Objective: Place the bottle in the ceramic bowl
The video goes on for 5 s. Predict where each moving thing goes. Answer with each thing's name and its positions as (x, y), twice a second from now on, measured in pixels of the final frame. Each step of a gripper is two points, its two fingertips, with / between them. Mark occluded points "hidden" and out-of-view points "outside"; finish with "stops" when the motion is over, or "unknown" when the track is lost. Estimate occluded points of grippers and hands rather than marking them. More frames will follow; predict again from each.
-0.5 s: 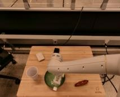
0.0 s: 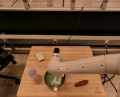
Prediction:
robot's right gripper: (59, 76)/(58, 76) (60, 76)/(57, 76) (59, 76)/(57, 76) (59, 76)/(57, 76) (59, 76)/(56, 76) stops

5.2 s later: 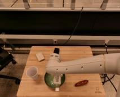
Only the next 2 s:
robot's right gripper: (58, 76)/(56, 76) (59, 76)/(55, 76) (60, 76)/(55, 76) (61, 76)/(53, 77) (63, 75)/(52, 77)

